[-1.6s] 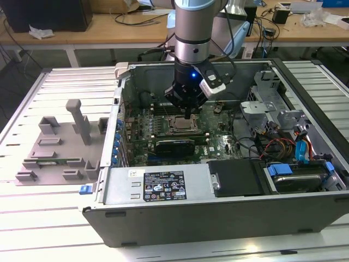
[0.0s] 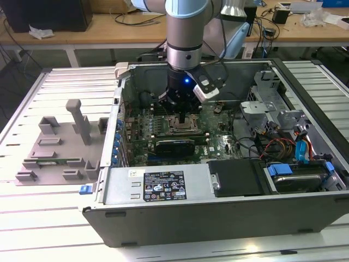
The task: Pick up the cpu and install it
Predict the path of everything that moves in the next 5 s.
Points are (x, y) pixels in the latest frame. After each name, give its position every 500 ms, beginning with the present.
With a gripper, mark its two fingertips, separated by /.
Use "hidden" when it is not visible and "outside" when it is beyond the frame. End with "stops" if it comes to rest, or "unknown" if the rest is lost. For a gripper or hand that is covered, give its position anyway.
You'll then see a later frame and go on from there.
gripper: (180, 122)/(180, 122) (175, 123)/(174, 124) (173, 125)/(173, 125) (173, 125)/(173, 125) (173, 126)/(173, 126) (173, 121)/(173, 121) (175, 121)/(175, 121) (176, 122)/(176, 122) (181, 122)/(181, 122) (184, 121)/(184, 121) (184, 116)/(184, 116)

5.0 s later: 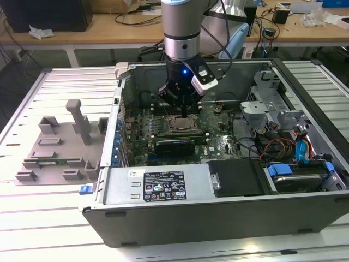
gripper: (184, 116)/(184, 116) (184, 116)/(184, 116) (184, 116)/(184, 116) (184, 116)/(184, 116) (175, 116)/(174, 116) (167, 117)/(166, 117) (166, 117)/(166, 117) (166, 115)/(166, 115) (166, 111)/(166, 111) (164, 111)/(164, 111) (161, 109)/(161, 109)

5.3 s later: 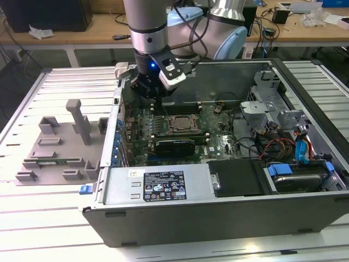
thin metal CPU socket lever: (165, 110) (165, 110) (166, 110) (166, 109) (171, 108) (176, 109) stops
gripper: (160, 107)/(160, 107) (156, 103)/(156, 103) (157, 100)/(156, 100) (163, 100)/(163, 100) (172, 100)/(172, 100) (174, 100)/(174, 100) (175, 101)/(175, 101) (178, 102)/(178, 102) (180, 105)/(180, 105) stops

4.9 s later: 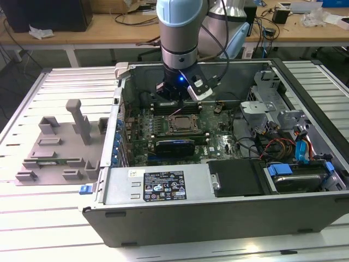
gripper: (181, 107)/(180, 107) (181, 108)/(181, 108) (181, 108)/(181, 108) (182, 110)/(182, 110) (182, 111)/(182, 111) stops

